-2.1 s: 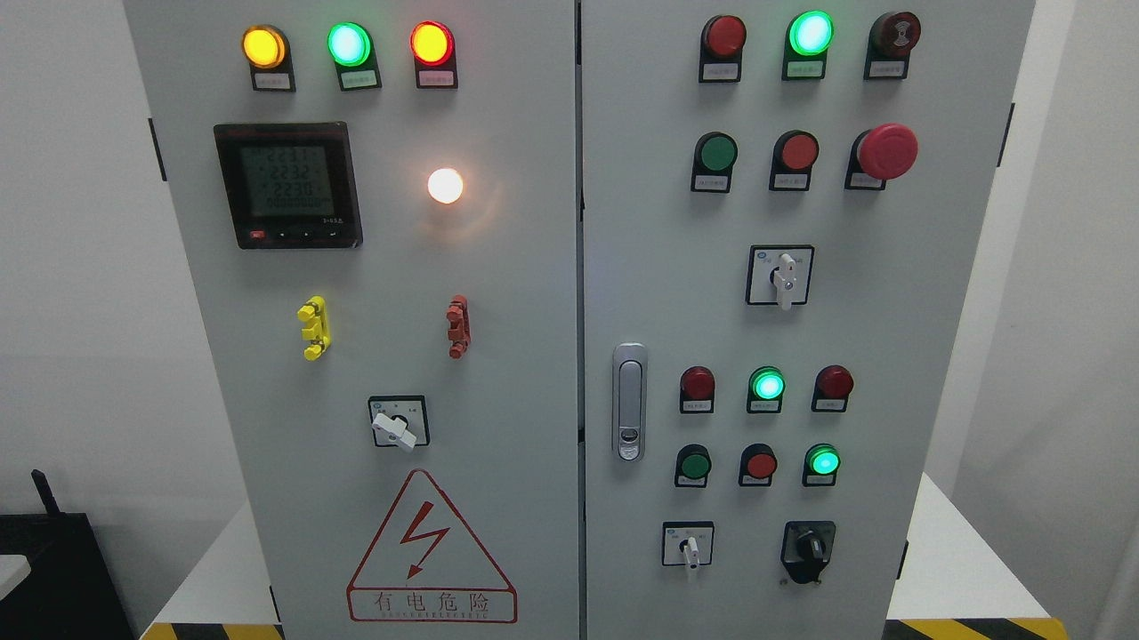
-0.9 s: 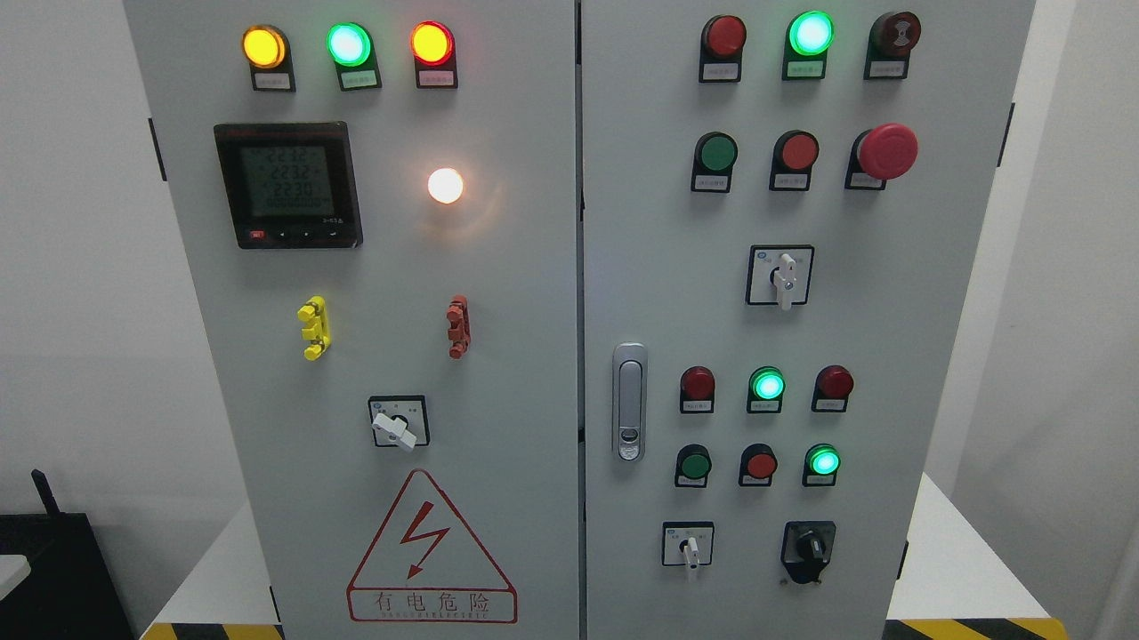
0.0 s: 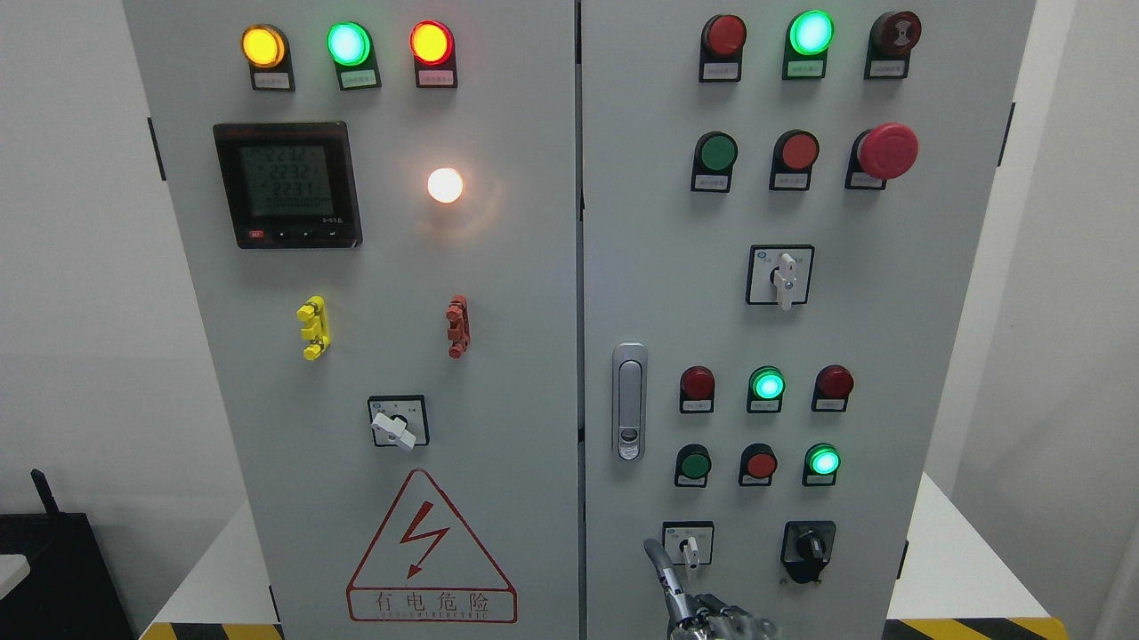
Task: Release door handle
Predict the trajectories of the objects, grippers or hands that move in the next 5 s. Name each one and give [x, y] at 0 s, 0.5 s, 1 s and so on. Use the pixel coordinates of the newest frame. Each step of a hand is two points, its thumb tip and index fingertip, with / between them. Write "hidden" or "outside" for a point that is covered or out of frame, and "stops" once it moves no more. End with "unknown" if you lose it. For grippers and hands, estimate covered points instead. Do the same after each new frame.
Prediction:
grey five-fingered robot hand: [603, 638]/[650, 544] [593, 619]/[641, 503] [586, 588]/[634, 478] [586, 569]/[630, 462] [587, 558]/[632, 453] [590, 558]/[633, 452] [593, 558]/[634, 452] [593, 564]/[632, 455] [593, 560]/[633, 454] [594, 555]/[633, 452] [594, 544]/[637, 444]

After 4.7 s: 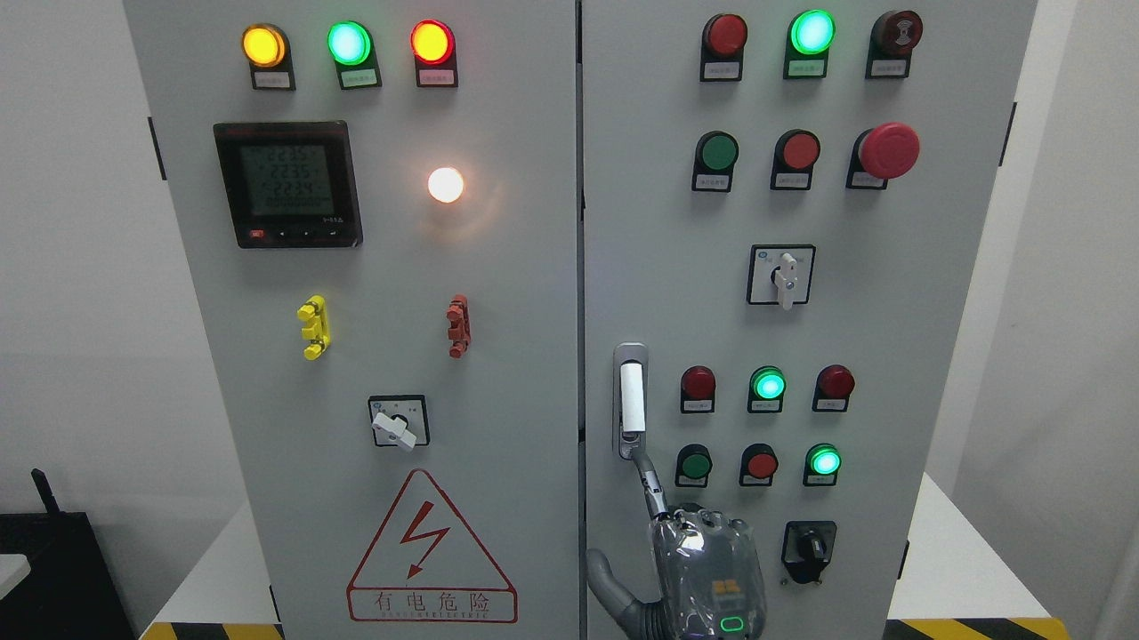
grey five-fingered robot hand: [594, 553]/[637, 452] [594, 539]/[637, 439] [596, 525]/[638, 481] [598, 508]/[650, 513] [605, 485]/[669, 519] [611, 464]/[673, 501] [615, 449]/[675, 489] [616, 444]/[676, 486] [615, 440]/[676, 482] stops

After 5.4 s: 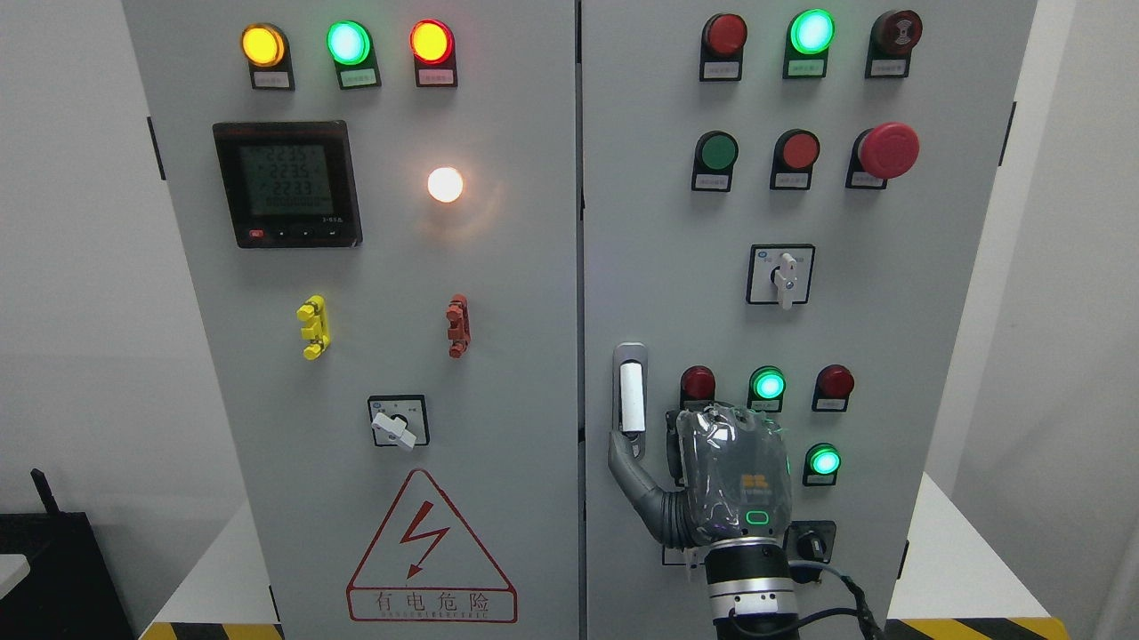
grey five-fingered robot hand: [616, 430]/[678, 476] [617, 430]/[679, 476] [620, 429]/[682, 476] [624, 426]/[685, 474] [628, 424]/[688, 473] [632, 422]/[692, 471] [637, 421]/[696, 469] [643, 420]/[699, 468] [646, 420]/[703, 466] [651, 417]/[710, 462] [656, 415]/[714, 459]

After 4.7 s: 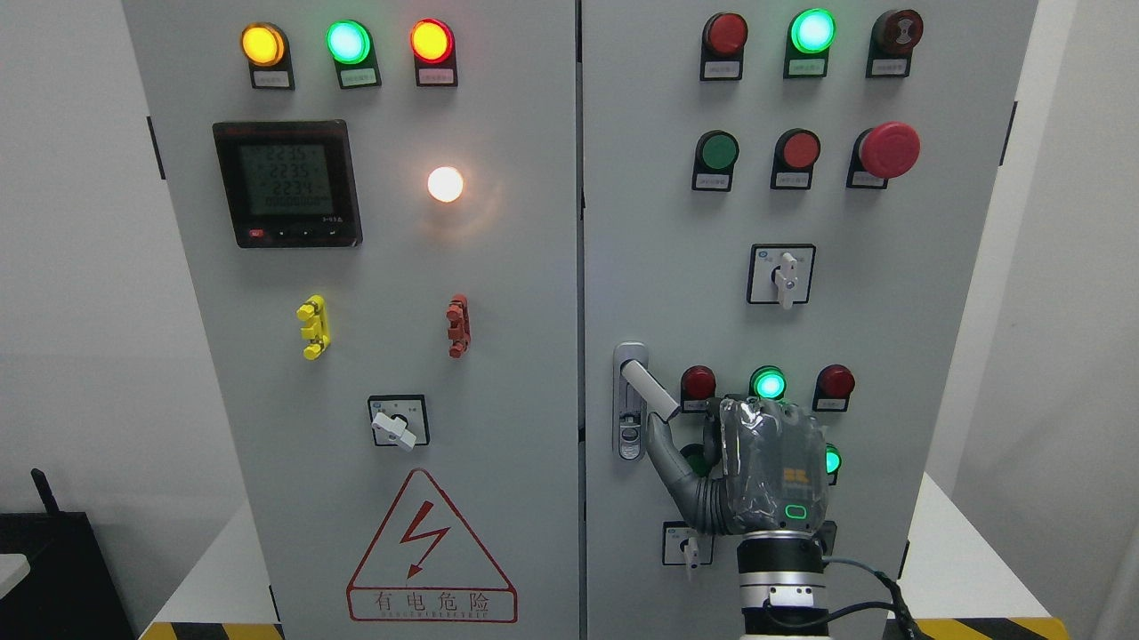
grey five-fingered robot hand: [653, 416]/[712, 460] [658, 414]/[715, 459] [662, 411]/[719, 457] [666, 409]/[721, 455] [669, 404]/[724, 450] [669, 401]/[724, 448] [669, 400]/[724, 447] [669, 400]/[724, 447] [678, 407]/[733, 453] [700, 425]/[754, 464] [722, 443]/[776, 475]

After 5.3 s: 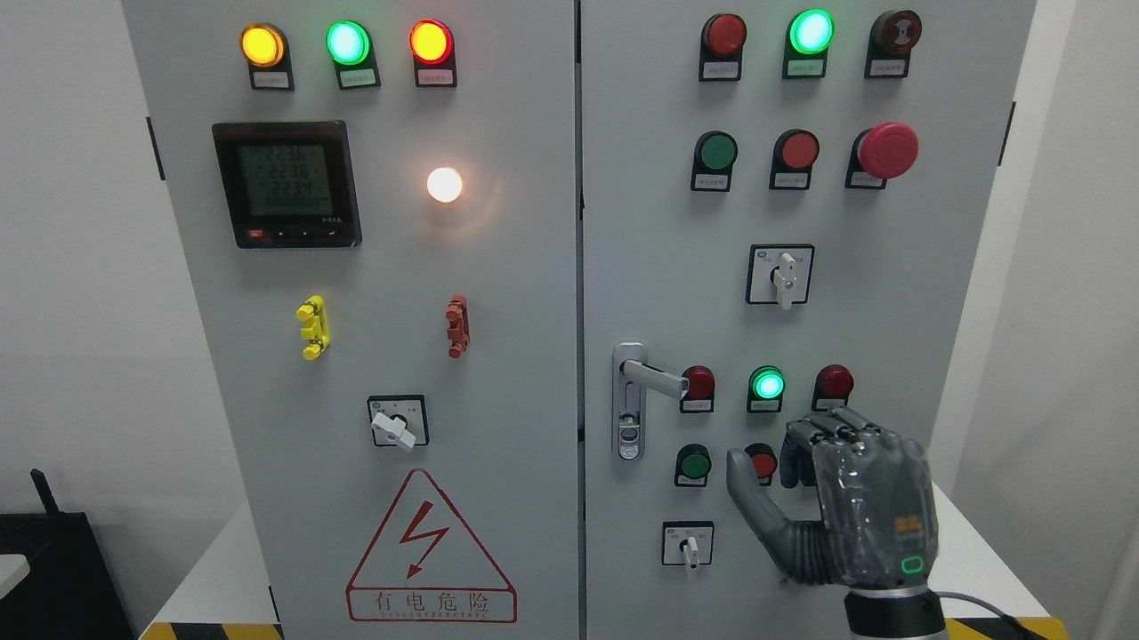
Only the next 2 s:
grey five-fingered robot hand: [735, 453]/[788, 482] [772, 456]/[800, 430] [771, 462]/[800, 404] [759, 469]/[796, 385] [748, 475]/[793, 366]

